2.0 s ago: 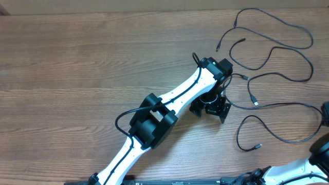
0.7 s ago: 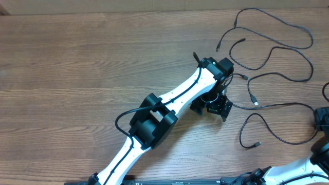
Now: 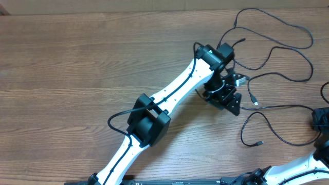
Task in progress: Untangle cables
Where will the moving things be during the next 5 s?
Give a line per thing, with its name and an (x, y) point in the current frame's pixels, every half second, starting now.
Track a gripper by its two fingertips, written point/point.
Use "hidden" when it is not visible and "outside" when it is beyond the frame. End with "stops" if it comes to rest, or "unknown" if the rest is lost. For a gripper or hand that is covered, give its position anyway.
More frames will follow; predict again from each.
robot's left gripper: (224, 110)/(239, 115) (244, 121)/(249, 124) (243, 119)/(243, 119) (246, 124)/(246, 124) (224, 106)/(224, 106) (201, 93)/(203, 93) (198, 93)/(199, 93) (198, 93)/(199, 93) (197, 93)/(200, 93) (197, 93)/(200, 93) (197, 91)/(217, 92)
robot's right gripper: (316, 129)/(316, 129) outside outside (314, 83)/(314, 83) (283, 97)/(283, 97) (271, 112)/(271, 112) (253, 120)/(253, 120) (248, 117)/(248, 117) (246, 113)/(246, 113) (246, 123)/(246, 123) (246, 79)/(258, 92)

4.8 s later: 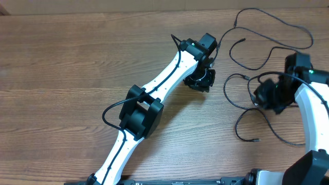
robot's left gripper: (205, 91)/(209, 91) (187, 93)/(211, 94) (157, 87)/(180, 83) (155, 88)/(178, 84) (154, 88)/(177, 84) (155, 87)/(178, 84) (155, 87)/(178, 83) (155, 87)/(178, 83) (157, 88)/(180, 84) (157, 75)/(184, 72) (141, 95)/(176, 101)
robot's right gripper: (254, 101)/(254, 101) (227, 75)/(243, 87) (220, 84)/(232, 89) (219, 83)/(230, 85) (223, 87)/(225, 88) (225, 97)/(225, 97) (222, 91)/(222, 91) (220, 101)/(226, 102) (218, 97)/(242, 103) (234, 98)/(262, 107) (241, 114)/(270, 122)

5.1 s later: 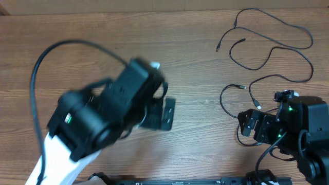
robot's left gripper: (135, 106)/(170, 111) (99, 136)/(133, 136) (96, 134)/(130, 132) stops
robot's right gripper: (240, 116)/(269, 123) (239, 114)/(268, 121) (239, 117)/(268, 125) (239, 117)/(268, 125) (241, 116)/(270, 124) (246, 96)/(275, 101) (236, 99)/(264, 95) (231, 102)/(258, 96) (232, 103)/(259, 98) (231, 105)/(257, 102) (236, 104)/(263, 102)

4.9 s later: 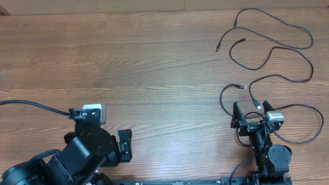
robot's left gripper: (96, 134)/(130, 132) (96, 134)/(130, 132) (96, 134)/(130, 132) (96, 133)/(130, 131) (102, 95)/(134, 102) (92, 103)/(123, 111) (91, 104)/(121, 110) (87, 105)/(117, 110) (89, 104)/(118, 107) (87, 109)/(115, 109) (87, 109)/(114, 108)

